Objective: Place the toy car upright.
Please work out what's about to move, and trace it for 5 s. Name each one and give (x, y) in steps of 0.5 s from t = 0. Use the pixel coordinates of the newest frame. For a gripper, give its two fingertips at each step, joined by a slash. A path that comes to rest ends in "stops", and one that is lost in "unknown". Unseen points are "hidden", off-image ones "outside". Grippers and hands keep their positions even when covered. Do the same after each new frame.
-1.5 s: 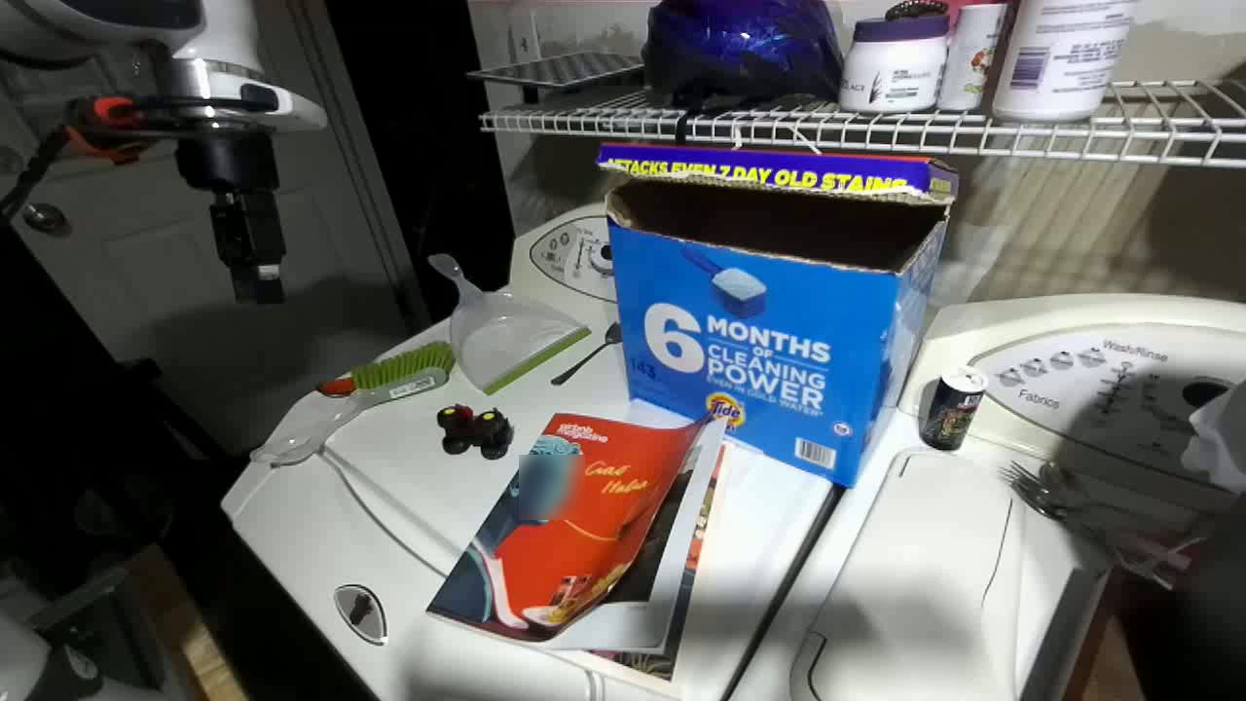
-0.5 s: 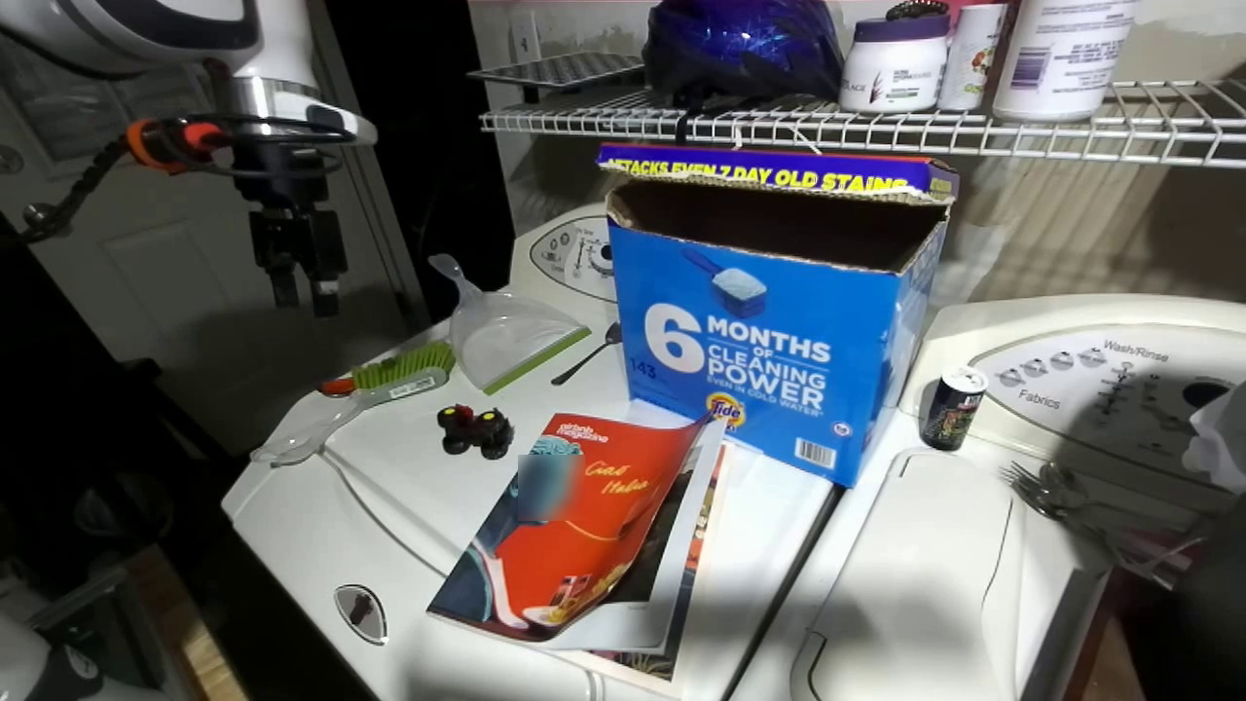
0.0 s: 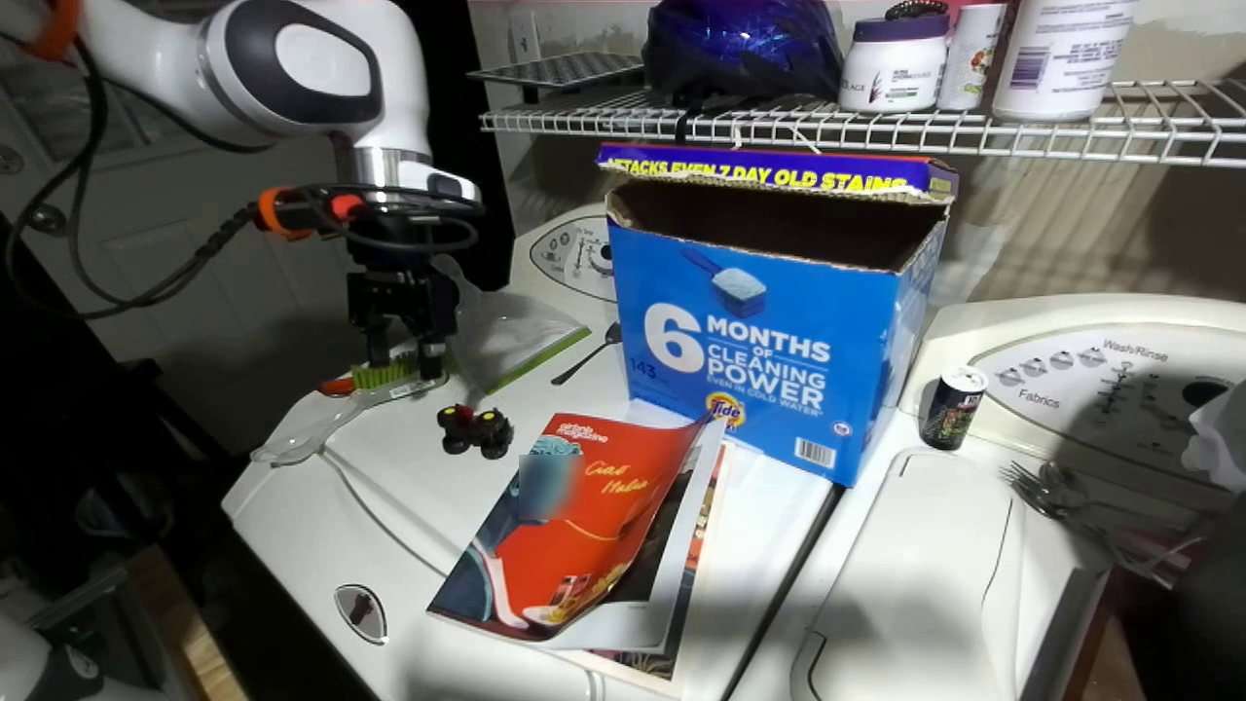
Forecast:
gripper: (429, 376)/(382, 367) (482, 402)/(436, 390) (509, 413)/(461, 400) (522, 421)/(474, 408) (528, 424)/(480, 412) (533, 419)/(484, 407) (506, 436)/(467, 420) (506, 434)/(479, 417) (498, 431)/(479, 409) (474, 438)/(465, 419) (467, 443)/(460, 423)

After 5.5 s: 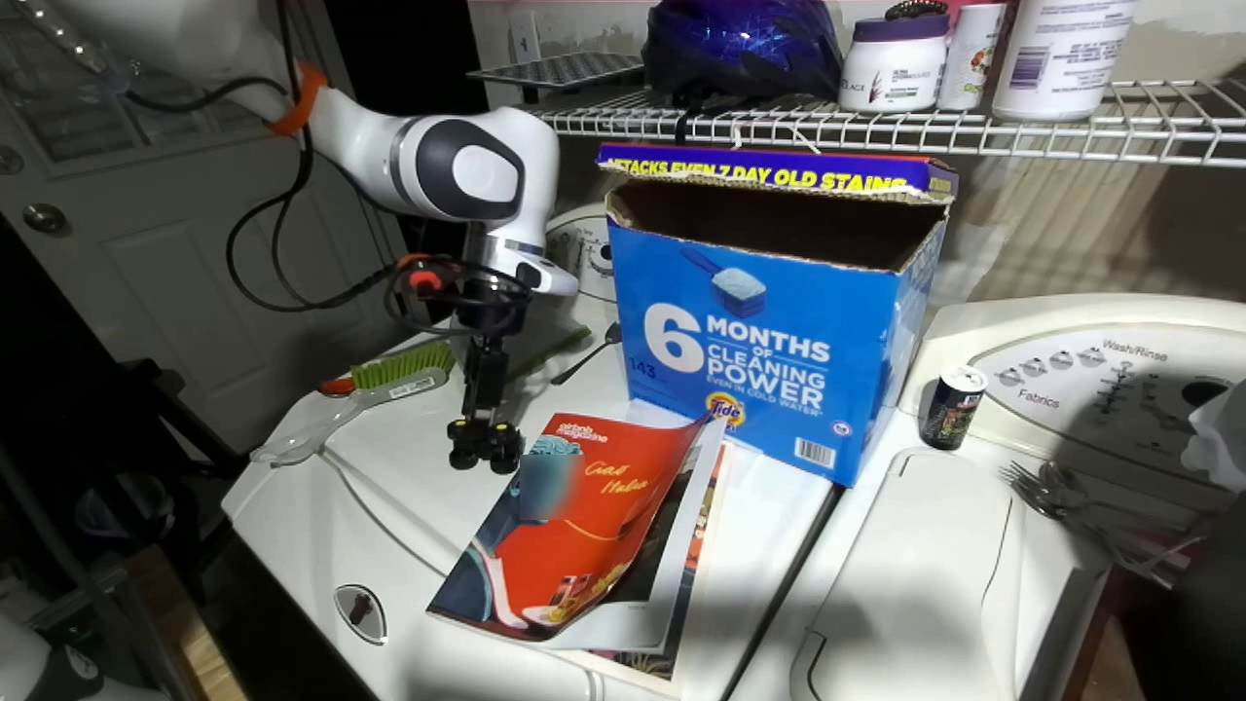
red toy monster truck: (485, 444) (485, 444) (487, 426) (485, 402) (474, 399) (463, 396) (458, 399) (456, 404) (454, 409) (453, 404) (451, 396)
gripper: (477, 437)/(471, 417) (475, 443)/(469, 424) (475, 438)/(471, 428) (469, 392)/(462, 378) (451, 391)/(441, 370) (447, 403)/(434, 378) (441, 408)/(427, 381) (431, 421)/(417, 392) (440, 429)/(423, 392) (457, 454)/(429, 391) (452, 430)/(433, 367)

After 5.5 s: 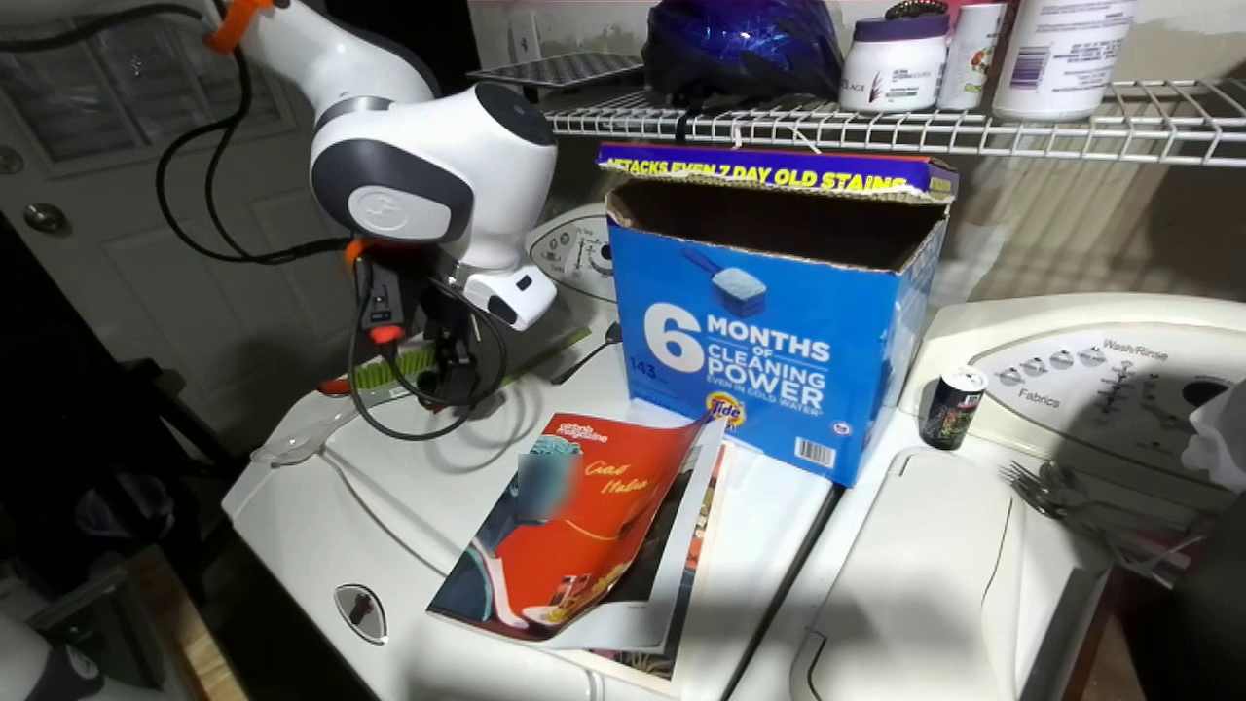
hand brush with green bristles: (360, 399) (360, 399) (360, 399) (360, 399) (360, 399) (361, 396) (363, 392) (371, 386) (386, 379) (394, 376) (395, 376)
gripper: (441, 401)/(431, 345) (437, 389)/(429, 346) (435, 371)/(423, 336) (429, 381)/(413, 350) (437, 387)/(418, 360) (445, 382)/(425, 355) (453, 394)/(434, 366) (469, 394)/(453, 369) (471, 395)/(457, 370) (474, 389)/(463, 369) (477, 378)/(466, 358)

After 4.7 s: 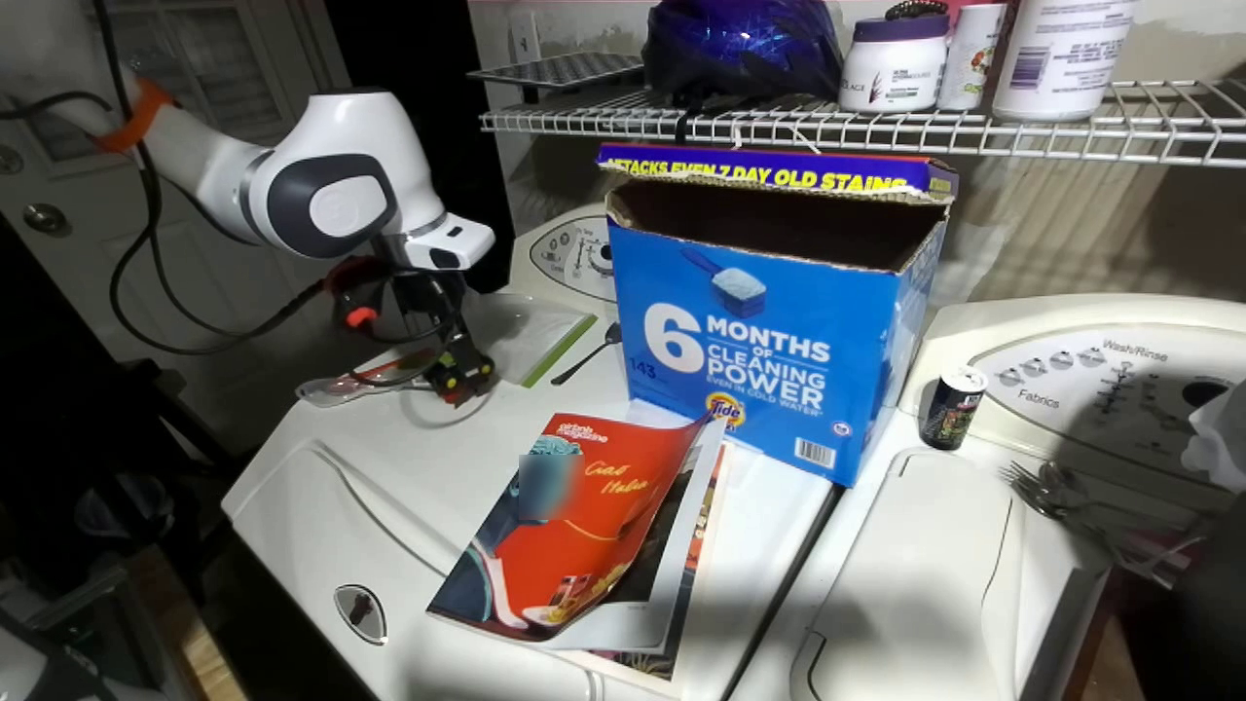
red toy monster truck: (461, 380) (460, 380) (455, 395) (458, 405) (458, 406) (458, 407) (461, 407) (477, 406) (499, 421) (532, 443) (571, 466)
gripper: (475, 384)/(464, 364) (474, 384)/(464, 363) (467, 405)/(460, 381) (465, 408)/(460, 371) (469, 407)/(462, 371) (476, 407)/(465, 373) (480, 400)/(473, 378) (488, 387)/(481, 363) (498, 425)/(496, 395) (530, 424)/(530, 390) (566, 463)/(572, 426)

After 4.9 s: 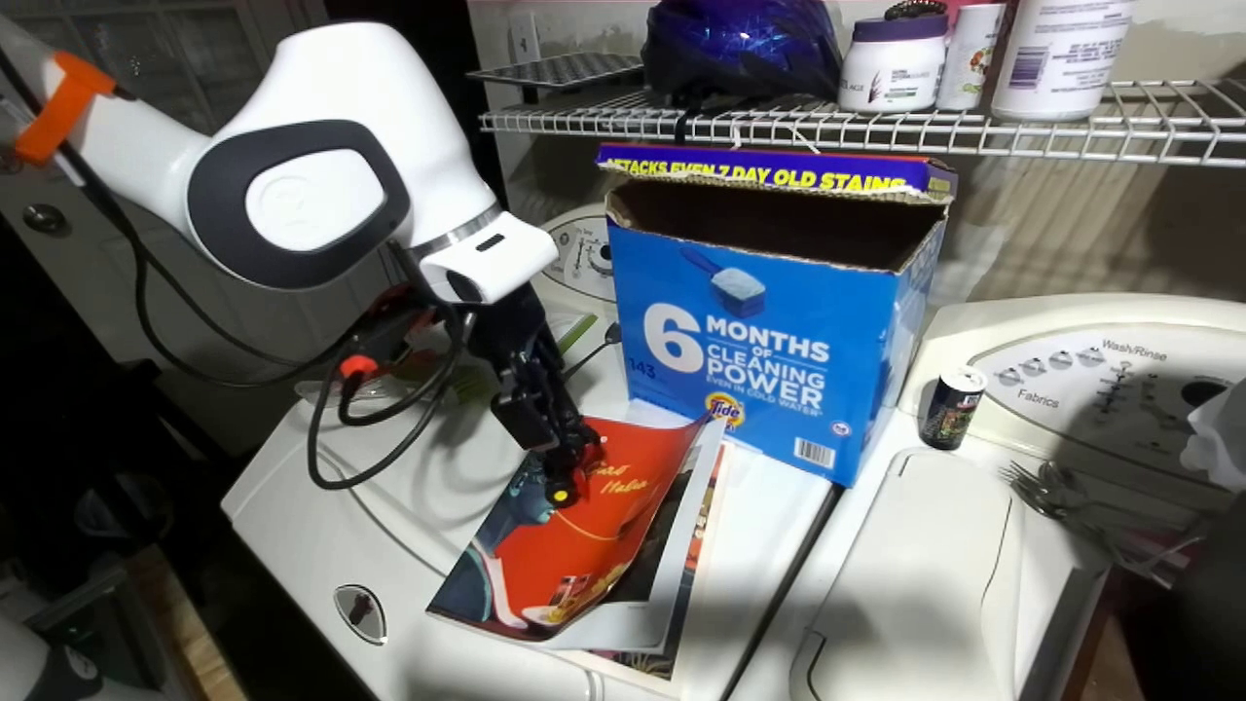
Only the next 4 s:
red toy monster truck: (570, 463) (573, 482) (557, 465) (527, 458) (484, 452) (472, 439) stops
gripper: (564, 456)/(569, 419) (565, 473)/(574, 439) (543, 452)/(554, 422) (499, 464)/(515, 436) (455, 474)/(475, 446) (446, 451)/(461, 424) (438, 452)/(456, 414) (453, 407)/(467, 363) (450, 380)/(464, 338)

